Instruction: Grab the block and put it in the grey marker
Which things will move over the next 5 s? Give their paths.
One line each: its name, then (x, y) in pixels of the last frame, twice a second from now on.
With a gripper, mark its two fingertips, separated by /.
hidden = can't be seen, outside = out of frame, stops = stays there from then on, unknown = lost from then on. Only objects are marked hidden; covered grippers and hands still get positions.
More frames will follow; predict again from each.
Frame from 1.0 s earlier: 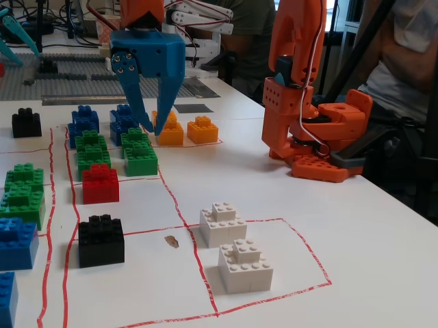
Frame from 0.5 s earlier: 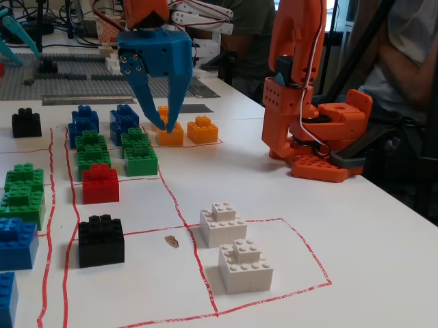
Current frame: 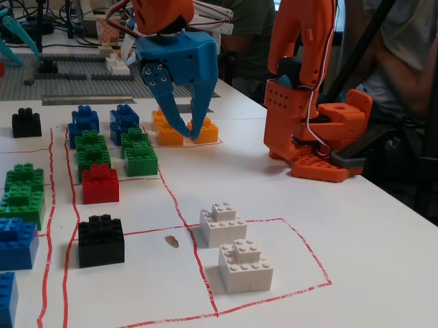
black lego block: (101, 242) (101, 242) (101, 242) (101, 242) (101, 242) (101, 242) (101, 242) (114, 240) (127, 232) (124, 150) (132, 96)
gripper: (188, 142)/(188, 142) (214, 155)/(214, 155) (199, 183)/(199, 183) (166, 204)/(177, 202) (134, 215)/(176, 211) (137, 231)/(182, 225) (139, 240)/(183, 233) (133, 245)/(163, 240) (140, 241)/(169, 235) (147, 139)/(175, 138) (146, 103)/(169, 101)

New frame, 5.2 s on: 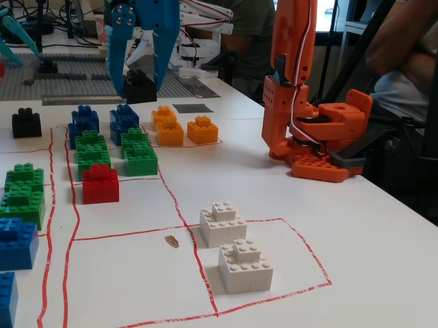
black lego block: (140, 87) (170, 70) (192, 79) (190, 96) stops
gripper: (154, 97)/(174, 95) (178, 77)/(194, 77) (197, 85)/(211, 84) (196, 100)/(209, 99) (198, 103)/(211, 102) (209, 96)/(239, 92) (198, 78)/(209, 77) (189, 98)/(189, 98) (178, 118)/(178, 118) (173, 133)/(173, 133) (175, 137)/(175, 137)

